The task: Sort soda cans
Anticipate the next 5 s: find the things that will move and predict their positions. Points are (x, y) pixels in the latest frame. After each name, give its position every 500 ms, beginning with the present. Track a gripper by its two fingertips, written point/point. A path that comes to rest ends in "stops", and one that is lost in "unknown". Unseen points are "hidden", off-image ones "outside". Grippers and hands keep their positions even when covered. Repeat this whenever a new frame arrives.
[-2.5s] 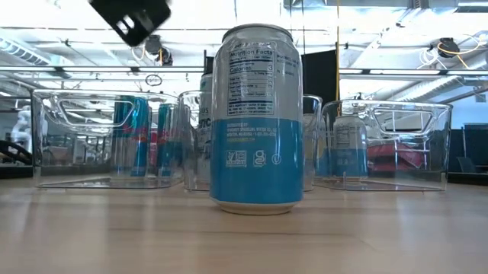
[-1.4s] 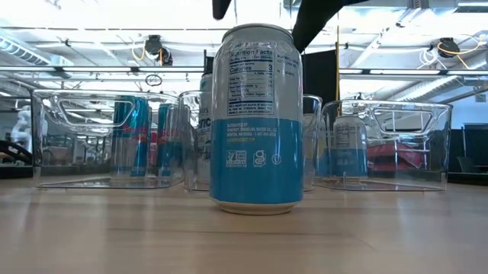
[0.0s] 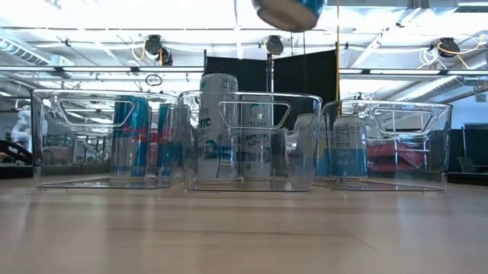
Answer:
white and blue Spindrift can: (294, 0) (311, 22) (334, 61) (338, 109) (326, 139) (324, 142) (326, 142) stops
robot's left gripper: outside outside (195, 23)/(191, 10) (200, 38)/(198, 28) (173, 39)/(169, 29) (159, 23)/(154, 11) (155, 25)/(148, 14) (157, 22)/(152, 10) (140, 31)/(136, 21) (126, 34)/(121, 24) (124, 38)/(120, 28)
robot's right gripper: outside outside (334, 39)/(352, 48) (327, 95)/(344, 99) (307, 120)/(330, 123) (305, 122)/(330, 126) (307, 122)/(331, 126) (305, 121)/(333, 126) (305, 99)/(336, 111) (319, 30)/(349, 59) (395, 17)/(445, 40)

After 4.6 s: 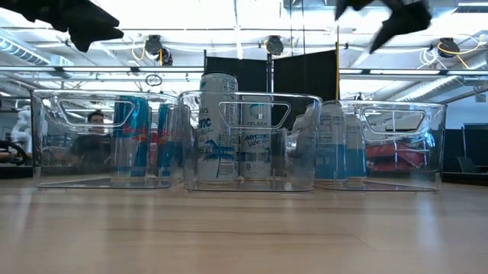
tall white Celsius can: hidden hidden hidden hidden hidden hidden hidden hidden (305, 14) (299, 23) (283, 53)
robot's right gripper: (331, 25)/(363, 54) (411, 9)/(469, 31) outside outside outside outside outside outside outside outside/(319, 10) (281, 30)/(305, 43)

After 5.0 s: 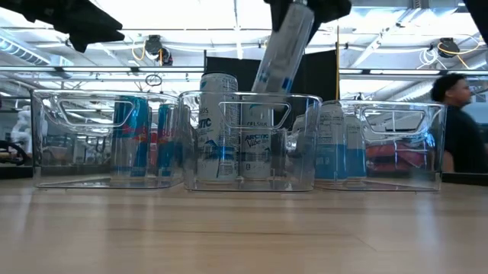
tall white Celsius can: (283, 53) (276, 103) (271, 130) (268, 131) (264, 133) stops
robot's left gripper: (126, 38)/(124, 28) (124, 43)/(122, 35) (124, 44)/(122, 35) (123, 45)/(121, 37) (123, 46)/(120, 38) (123, 46)/(120, 38) (123, 46)/(120, 38) (123, 45)/(119, 36) (123, 45)/(119, 36) (125, 38)/(122, 29) (125, 40)/(122, 31)
robot's right gripper: (281, 30)/(305, 43) (269, 75)/(295, 82) (261, 106)/(289, 110) (256, 107)/(284, 111) (252, 95)/(290, 102) (276, 12)/(315, 30) outside outside outside outside outside

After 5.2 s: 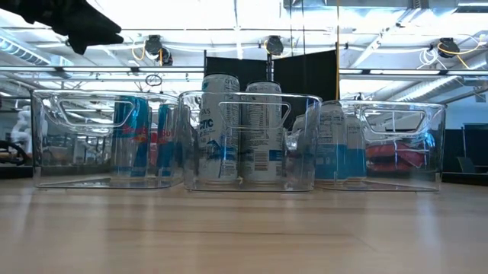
white and blue Spindrift can with lemon picture: hidden hidden hidden hidden (410, 36) (387, 90) (365, 117) (365, 127) (365, 137) (365, 144) (365, 144)
robot's right gripper: outside outside outside outside (393, 11)/(425, 23) (373, 73)/(400, 78) (357, 105)/(383, 106) (356, 124)/(383, 122) (354, 112)/(382, 112) (379, 67)/(409, 75) (457, 18)/(472, 34)

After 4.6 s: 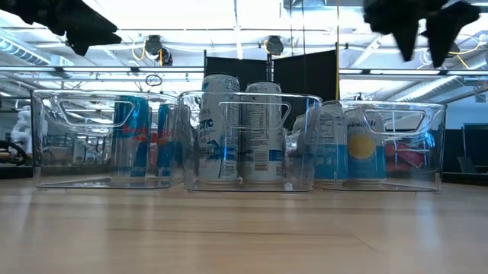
robot's left gripper: (123, 41)/(118, 31) (123, 41)/(118, 31) (123, 41)/(118, 31) (123, 41)/(118, 31) (123, 41)/(118, 31) (123, 41)/(118, 31) (125, 43)/(121, 34) (126, 49)/(122, 39) stops
robot's right gripper: (405, 63)/(434, 68) (475, 10)/outside outside outside outside outside outside outside outside outside outside

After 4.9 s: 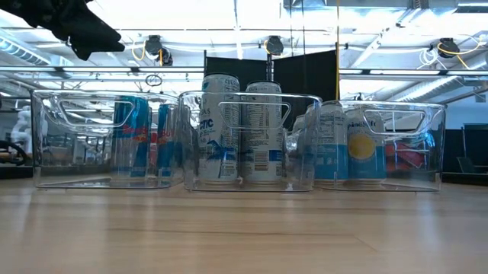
silver and blue Red Bull can: hidden (375, 37) (284, 35) (135, 51) (83, 69) (70, 87) (73, 97) (72, 97) (69, 104) (91, 105) (109, 107)
robot's right gripper: outside (395, 41)/(377, 77) (257, 21)/(260, 48) (87, 17)/(121, 44) (12, 57)/(70, 83) (22, 100)/(76, 116) (20, 97)/(76, 117) (14, 93)/(74, 116) outside/(81, 106) (86, 8)/(134, 59) (327, 12)/(296, 55)

